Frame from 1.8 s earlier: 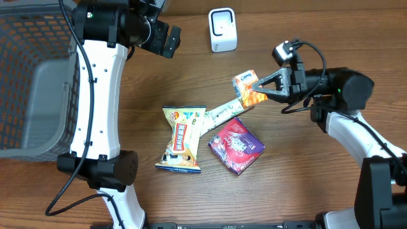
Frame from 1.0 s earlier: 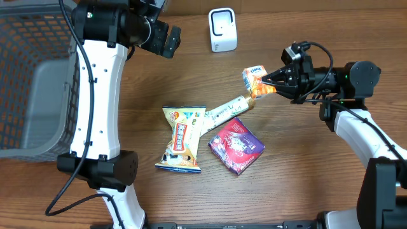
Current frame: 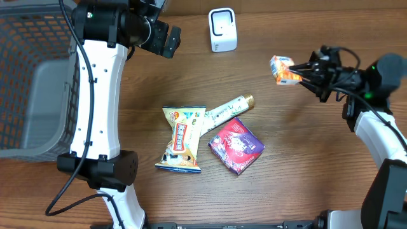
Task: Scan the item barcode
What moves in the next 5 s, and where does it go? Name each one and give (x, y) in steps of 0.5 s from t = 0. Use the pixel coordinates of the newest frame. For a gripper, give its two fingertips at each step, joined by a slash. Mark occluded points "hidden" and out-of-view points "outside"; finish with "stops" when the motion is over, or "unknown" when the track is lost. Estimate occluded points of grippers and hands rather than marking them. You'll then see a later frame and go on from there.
small orange tissue pack: (285, 71) (272, 73) (268, 63) (263, 48) (259, 32) (238, 17) hidden hidden hidden (392, 114) (393, 136)
robot's right gripper: (287, 71)/(287, 72) (275, 74)/(275, 74) (276, 58)/(276, 59) (304, 33)/(304, 33) (265, 30)/(265, 30) (236, 11)/(237, 11) (231, 21)/(231, 20) (231, 25)/(232, 24) (273, 45)/(273, 45) (391, 101)/(392, 102) (392, 116)/outside

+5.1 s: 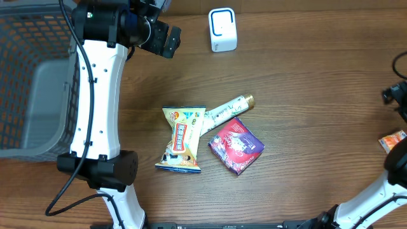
purple and red soft pack: (236, 146) (236, 146) (236, 146) (236, 146) (236, 146) (235, 146) (235, 147) (263, 119) (291, 92) (276, 98) (261, 105)
robot's right gripper: (386, 106)/outside (258, 83)/(286, 98) (240, 115)/(269, 127) (263, 113)/(290, 122) (253, 143)/(273, 151) (246, 144)/(262, 152) (252, 147)/(252, 147) (259, 142)/(259, 142) (308, 97)/(309, 97) (312, 91)/(313, 91) (261, 112)/(261, 112)

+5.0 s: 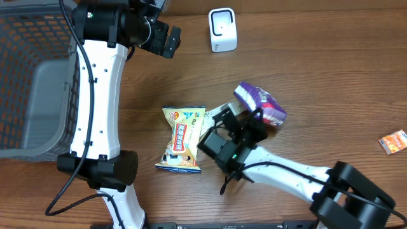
purple and red soft pack: (261, 105) (248, 118) (240, 125) stops
white tube with gold cap: (224, 114) (220, 110) stops
yellow snack bag: (181, 139) (179, 144) (178, 148) stops
robot's right gripper: (261, 112)/(261, 112) (222, 158)/(236, 138) (220, 184)/(245, 166) (256, 134)/(289, 144) (277, 117)/(308, 129) (293, 98)/(309, 114) (284, 98)/(296, 104) (250, 102)/(262, 103) (246, 107)/(254, 109) (245, 117)/(250, 117) (246, 119)/(246, 119)

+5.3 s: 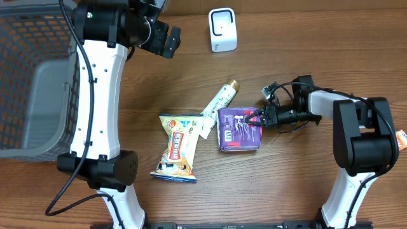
purple and red soft pack: (240, 129) (245, 109) (251, 95) (252, 96) (269, 46) (264, 8) (249, 2) (226, 12) (223, 13) (222, 13) (245, 10)
robot's right gripper: (246, 122)/(246, 122) (254, 89)/(254, 89) (263, 87)/(263, 87) (264, 88)/(264, 87) (281, 55)/(282, 54) outside outside (226, 17)/(227, 16) (223, 17)/(223, 17) (221, 17)/(221, 16) (245, 10)/(245, 9)

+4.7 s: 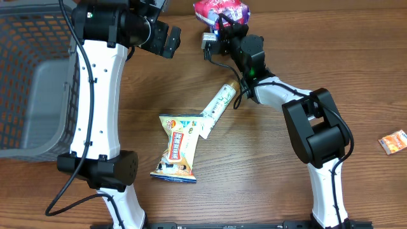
small orange tissue pack: (394, 142) (394, 142) (395, 145) (397, 153) stops
purple and red soft pack: (222, 13) (301, 20) (390, 64) (403, 129) (402, 125) stops
white tube with gold cap: (218, 108) (218, 108) (218, 108) (218, 108) (218, 108) (218, 108) (218, 108) (218, 108) (217, 109) (217, 111) (209, 104)
yellow snack bag: (178, 148) (178, 148) (178, 148) (178, 148) (177, 149) (177, 149) (177, 149) (177, 149) (177, 150) (176, 154) (176, 158)
robot's right gripper: (222, 19)/(222, 18) outside (388, 84)/(388, 84) (405, 117)/outside (340, 38)/(363, 58) (223, 70)/(248, 83) (227, 71)/(248, 87) (225, 75)/(244, 90) (225, 80)/(239, 90) (223, 84)/(232, 90) (216, 78)/(227, 79)

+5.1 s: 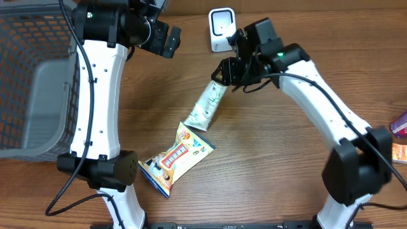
white tube with gold cap: (207, 102) (214, 116) (202, 107) (193, 94) (194, 92) (194, 91) (192, 98) (190, 107) stops
robot's right gripper: (214, 78)/(224, 78) (217, 99)/(225, 94) (205, 92)/(208, 82) (199, 83)/(199, 70) (203, 91)/(203, 78) (198, 86)/(197, 71) (197, 94)/(196, 76) (201, 102)/(201, 77) (201, 91)/(206, 90) (200, 118)/(200, 118) (216, 103)/(217, 103)

